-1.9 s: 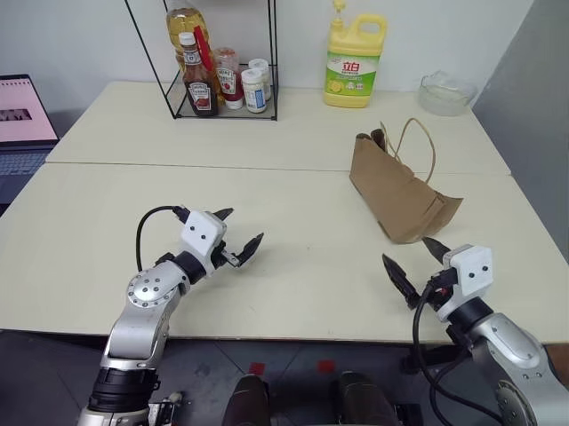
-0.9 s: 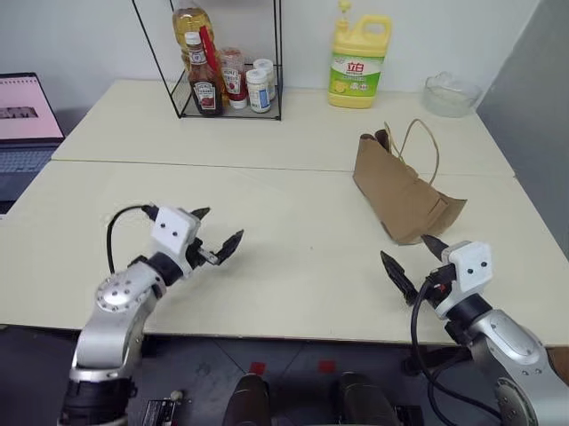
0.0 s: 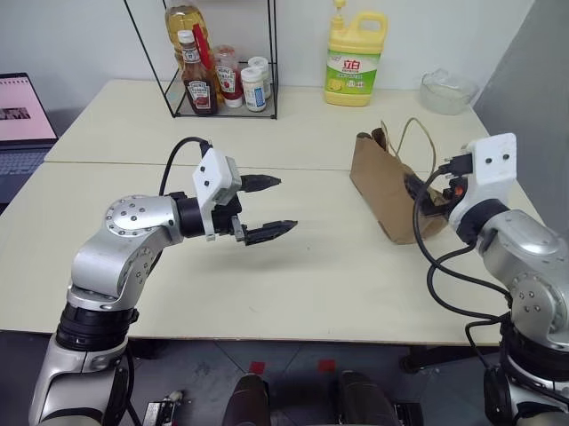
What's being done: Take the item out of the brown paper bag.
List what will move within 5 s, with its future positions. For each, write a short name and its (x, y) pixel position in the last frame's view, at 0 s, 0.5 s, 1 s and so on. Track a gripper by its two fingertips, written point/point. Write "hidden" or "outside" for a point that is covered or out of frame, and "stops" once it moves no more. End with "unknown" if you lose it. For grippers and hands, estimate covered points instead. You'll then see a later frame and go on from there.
brown paper bag: (400, 188) (400, 188) (400, 188) (401, 187) (402, 179) (367, 169) (305, 161) (278, 171) (273, 176) (275, 178) (279, 181)
left gripper: (282, 181)/(298, 222) (285, 179)/(301, 220) (284, 176)/(300, 218) (281, 176)/(297, 217) (260, 170)/(279, 207) (231, 183)/(253, 214) (202, 205)/(225, 230) (186, 207)/(213, 230) (182, 201)/(212, 226) (194, 179)/(217, 199) (209, 143)/(222, 155)
right gripper: (405, 173)/(452, 159) (389, 156)/(437, 141) (391, 138)/(427, 128) (408, 129)/(419, 124) (405, 114)/(410, 110) (368, 97)/(371, 93) (297, 87)/(299, 83) (261, 103)/(264, 99) (255, 112)/(257, 108) (272, 142)/(281, 130) (299, 187)/(316, 167)

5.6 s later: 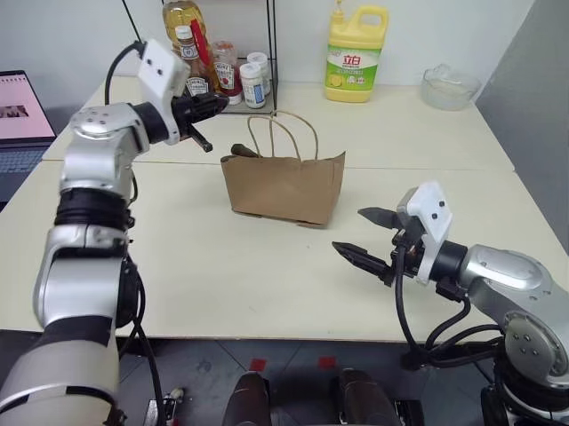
brown paper bag: (284, 185) (281, 193) (277, 206) (275, 203) (283, 177) (282, 193) (278, 213) (275, 234) stops
left gripper: (228, 99)/(229, 103) (256, 152)/(257, 155) (235, 205)/(236, 209) (224, 253)/(224, 257) (225, 203)/(225, 206) (226, 135)/(226, 138) (233, 179)/(233, 183) (240, 223)/(239, 227) (239, 248)/(234, 261) (237, 261)/(226, 290) (252, 270)/(237, 296)
right gripper: (332, 242)/(357, 211) (338, 257)/(365, 227) (349, 275)/(371, 236) (341, 284)/(361, 242) (334, 285)/(353, 242) (333, 287)/(352, 243) (335, 292)/(353, 249) (337, 297)/(354, 254) (329, 310)/(345, 263) (318, 324)/(328, 272) (315, 326)/(325, 274)

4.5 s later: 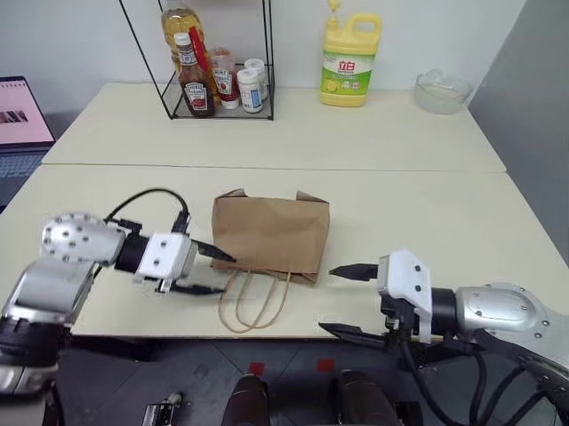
brown paper bag: (274, 238) (274, 238) (274, 238) (274, 238) (276, 232) (279, 225) stops
left gripper: (237, 261)/(226, 290) (252, 270)/(237, 296) (266, 279)/(249, 300) (258, 294)/(255, 297) (269, 251)/(269, 257) (275, 239)/(274, 245) (279, 241)/(277, 246) (279, 240)/(278, 245) (283, 219)/(282, 224) (289, 196)/(289, 200) (295, 167)/(294, 172)
right gripper: (318, 324)/(328, 272) (315, 326)/(325, 274) (313, 328)/(322, 276) (321, 333)/(327, 280) (323, 343)/(313, 292) (286, 327)/(274, 280) (271, 314)/(256, 278) (269, 303)/(266, 298) (274, 297)/(271, 293) (277, 294)/(275, 291) (282, 297)/(279, 293)

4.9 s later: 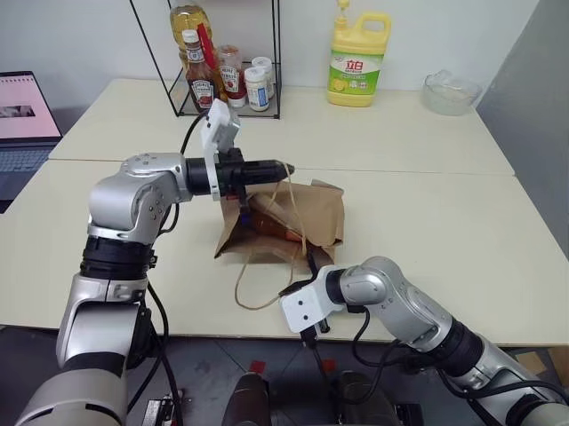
brown paper bag: (282, 222) (283, 222) (283, 221) (283, 218) (282, 215) (281, 210) (281, 208) (280, 209) stops
left gripper: (295, 167)/(294, 171) (293, 168)/(292, 172) (291, 170)/(291, 173) (292, 151)/(291, 154) (289, 148)/(288, 152) (287, 147)/(286, 150) (287, 145)/(286, 149) (289, 143)/(288, 147) stops
right gripper: (281, 297)/(278, 294) (284, 294)/(282, 290) (288, 291)/(286, 287) (291, 292)/(289, 279) (293, 295)/(290, 263) (277, 280)/(279, 231) (255, 234)/(270, 194) (252, 227)/(268, 192) (257, 235)/(267, 200) (261, 239)/(266, 204) (264, 237)/(268, 202)

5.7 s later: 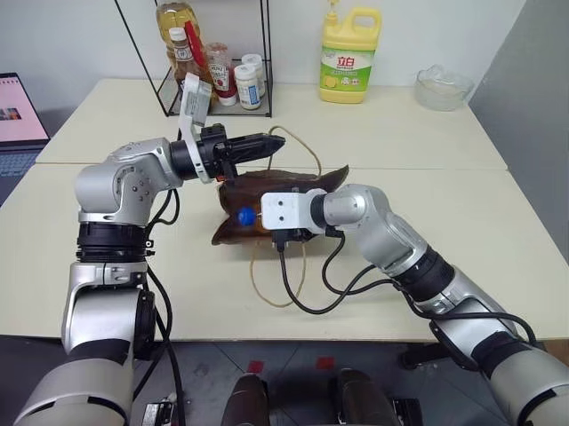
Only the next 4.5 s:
brown paper bag: (279, 207) (281, 206) (284, 206) (287, 205) (290, 204) (291, 204) (293, 204) (297, 199) (301, 192) (302, 190)
orange soda bottle with blue cap: (277, 217) (285, 196) (295, 170) (324, 157) (429, 192) (421, 228) stops
left gripper: (285, 139)/(284, 143) (286, 138)/(285, 142) (285, 136)/(285, 140) (285, 134)/(285, 138) (290, 134)/(289, 138) (292, 135)/(291, 138) (290, 134)/(289, 138) (258, 125)/(269, 137) (218, 114)/(245, 137) (183, 123)/(218, 146)
right gripper: (267, 234)/(269, 200) (276, 217)/(281, 176) (289, 196)/(297, 146) (319, 184)/(329, 131) (418, 209)/(424, 174) (415, 245)/(406, 218) (399, 257)/(403, 214) (376, 237)/(396, 191) (358, 230)/(387, 190) (358, 222)/(395, 188)

